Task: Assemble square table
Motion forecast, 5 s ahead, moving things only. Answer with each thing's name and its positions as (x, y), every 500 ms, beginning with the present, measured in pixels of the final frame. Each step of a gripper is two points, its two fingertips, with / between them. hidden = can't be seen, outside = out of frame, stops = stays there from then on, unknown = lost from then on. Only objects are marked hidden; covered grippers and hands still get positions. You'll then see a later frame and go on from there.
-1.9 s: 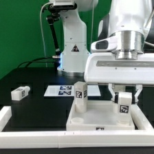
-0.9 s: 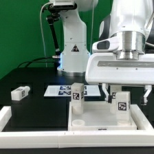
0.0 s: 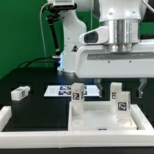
white table leg with tags: (123, 107) (124, 107) (126, 107) (130, 107) (129, 108) (130, 109) (130, 109) (131, 110) (132, 110) (133, 110) (132, 110)
white square tabletop: (102, 118) (102, 118) (102, 118) (106, 118) (107, 118) (107, 118) (107, 119) (107, 120) stops
gripper: (106, 96)/(135, 96) (103, 97)/(131, 99) (120, 103)/(147, 105) (127, 103)/(138, 105) (126, 104)/(135, 108) (126, 107)/(128, 110) (125, 103)/(145, 110) (121, 106)/(149, 109) (122, 106)/(150, 109) (129, 107)/(141, 109) (127, 108)/(134, 112)

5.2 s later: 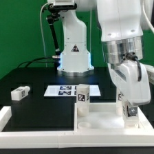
gripper: (128, 108)/(132, 112) (126, 106)/(139, 113) (121, 106)/(146, 111) (119, 109)/(147, 110) (126, 109)/(138, 111) (125, 108)/(129, 112) (125, 108)/(126, 112) (123, 105)/(143, 112) (122, 105)/(149, 109) (129, 106)/(140, 109) (129, 107)/(134, 111)

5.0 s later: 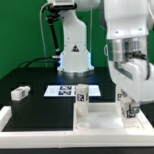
white table leg with tags: (130, 112) (131, 112) (132, 112) stops
gripper: (129, 107)/(134, 111) (133, 107)/(133, 111) (130, 104)/(147, 112) (122, 107)/(149, 110) (125, 108)/(144, 110) (127, 108)/(137, 111) (130, 108)/(131, 112) (129, 106)/(134, 113) (129, 106)/(139, 114) (128, 105)/(144, 112) (122, 107)/(149, 111)

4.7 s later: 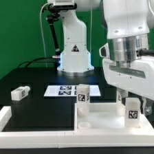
gripper: (127, 105)/(144, 112) (121, 109)/(149, 111) (119, 110)/(147, 110) (126, 109)/(139, 110) (125, 108)/(134, 111) (129, 107)/(131, 111) (129, 106)/(127, 111) (129, 104)/(126, 114) (126, 86)/(126, 94) (124, 88)/(125, 96) (89, 81)/(97, 86)

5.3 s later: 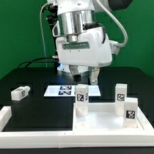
white table leg with tags: (20, 93) (20, 93) (20, 93) (20, 93) (20, 93) (20, 93) (20, 93) (20, 93) (21, 93) (22, 94) (21, 83)
gripper: (78, 82)/(91, 84) (68, 83)/(88, 84) (21, 85)/(42, 84) (22, 86)/(43, 85) (5, 84)/(20, 84) (7, 83)/(22, 83) (2, 91)/(16, 92) (9, 92)/(23, 93) (16, 93)/(25, 94) (17, 93)/(24, 94) (16, 85)/(23, 85)

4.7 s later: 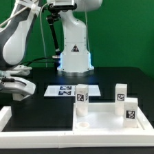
white table leg with tags: (22, 94) (21, 76) (29, 77) (36, 78) (53, 80) (83, 86) (82, 93) (83, 100) (89, 105) (87, 105) (85, 107)
gripper: (17, 93)/(24, 94) (16, 73)/(23, 73) (12, 78)/(20, 78) (22, 70)/(31, 70) (51, 74)/(61, 74) (79, 80)/(89, 79) (77, 88)/(89, 89) (77, 92)/(89, 94) (86, 100)/(98, 102) (82, 99)/(94, 101) (80, 101)/(92, 102)

